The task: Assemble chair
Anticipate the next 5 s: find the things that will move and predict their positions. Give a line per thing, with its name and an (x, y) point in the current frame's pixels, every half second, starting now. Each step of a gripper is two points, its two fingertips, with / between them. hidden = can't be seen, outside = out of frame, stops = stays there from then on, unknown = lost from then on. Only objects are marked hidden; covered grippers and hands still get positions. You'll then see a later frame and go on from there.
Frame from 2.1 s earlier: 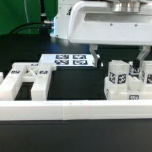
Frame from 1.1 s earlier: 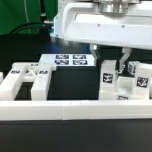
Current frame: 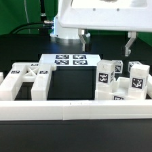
white chair seat with legs: (121, 85) (121, 85) (121, 85) (121, 85) (121, 85) (121, 84) (116, 78) (112, 71) (109, 66) (106, 64) (103, 62)
white chair leg: (106, 76) (106, 76) (106, 76) (106, 76) (106, 76) (105, 75) (100, 66) (96, 58) (92, 54) (90, 57) (88, 61)
gripper: (90, 52)/(121, 55) (91, 55)/(123, 59) (94, 64)/(123, 68) (90, 76)/(119, 81) (87, 81)/(115, 86) (95, 83)/(106, 85) (100, 84)/(102, 84) (92, 63)/(93, 63) (85, 62)/(87, 62) (79, 55)/(81, 55) (77, 55)/(78, 55)

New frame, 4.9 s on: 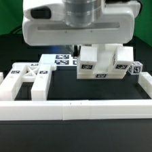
white chair seat with legs: (104, 62) (102, 63) (97, 71) stops
white chair leg: (88, 59) (87, 66) (81, 86) (80, 86) stops
gripper: (77, 54)/(78, 54) (79, 56)/(80, 56) (75, 63)/(81, 63) (60, 67)/(85, 69) (49, 60)/(79, 62) (47, 57)/(78, 59) (25, 60)/(57, 60) (21, 65)/(52, 65) (25, 82)/(55, 81) (25, 82)/(54, 82) (26, 90)/(55, 89)

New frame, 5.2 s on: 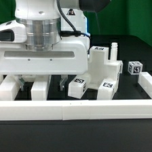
white chair backrest: (28, 81) (28, 69) (28, 57) (28, 47) (36, 42) (63, 36) (90, 31) (98, 33) (101, 33) (101, 35) (102, 35)
gripper: (27, 90)/(55, 90) (35, 90)/(47, 90) (37, 76)/(50, 76) (36, 51)/(50, 50) (38, 50)/(51, 51) (59, 32)/(70, 33) (92, 40)/(104, 42) (101, 36)/(114, 37) (105, 37)/(118, 38) (105, 41)/(118, 41) (106, 41)/(119, 42)

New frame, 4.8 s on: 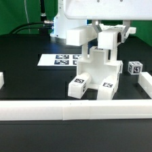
white chair seat with legs: (97, 71) (97, 71) (97, 71) (97, 71) (97, 71) (97, 71) (97, 71) (95, 70) (93, 71) (93, 73) (93, 74)
white chair leg: (79, 86) (79, 86) (79, 86) (79, 86) (79, 86) (79, 86) (79, 86) (78, 84) (76, 85) (75, 86) (75, 87)
white chair backrest: (100, 35) (104, 36) (101, 35) (102, 35) (101, 34) (101, 35) (101, 35) (99, 40) (97, 50) (96, 55) (96, 56)
gripper: (105, 41)/(118, 41) (109, 41)/(122, 42) (105, 40)/(118, 40) (105, 40)/(118, 41) (106, 39)/(119, 39) (105, 40)/(119, 40) (106, 40)/(119, 40) (103, 45)/(116, 45) (101, 55)/(114, 56) (100, 64)/(113, 65) (100, 64)/(113, 65)

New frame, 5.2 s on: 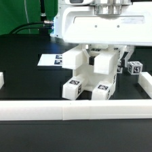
white chair seat with legs: (93, 74) (92, 74) (92, 74) (92, 74) (92, 74) (92, 74) (92, 74) (92, 74) (91, 74) (89, 75) (89, 75)
white chair leg: (75, 87) (74, 87) (74, 87) (74, 87) (74, 87) (74, 87) (74, 87) (74, 87) (73, 86) (71, 85) (70, 84)
white chair backrest: (96, 56) (95, 56) (95, 56) (95, 56) (95, 56) (95, 56) (95, 56) (95, 56) (96, 56) (99, 56) (99, 56)
gripper: (94, 64)/(121, 66) (93, 54)/(124, 56) (94, 20)/(127, 18) (91, 22)/(120, 21) (88, 24)/(113, 22) (70, 35)/(92, 32) (63, 38)/(83, 35) (57, 43)/(76, 40) (62, 50)/(81, 46) (74, 48)/(94, 44) (75, 50)/(95, 46)

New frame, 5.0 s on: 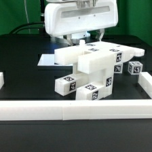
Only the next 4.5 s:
white chair seat with legs: (89, 75) (96, 78) (103, 81) (105, 82) stops
white chair leg: (70, 84) (78, 86) (86, 88) (88, 88) stops
white chair backrest: (99, 56) (108, 60) (118, 64) (120, 65) stops
gripper: (75, 50)/(95, 46) (79, 54)/(101, 49) (82, 61)/(106, 56) (85, 60)/(109, 55) (94, 53)/(118, 48) (106, 56)/(129, 53) (123, 59)/(147, 57) (124, 62)/(148, 60) (128, 68)/(151, 66) (126, 70)/(149, 68)

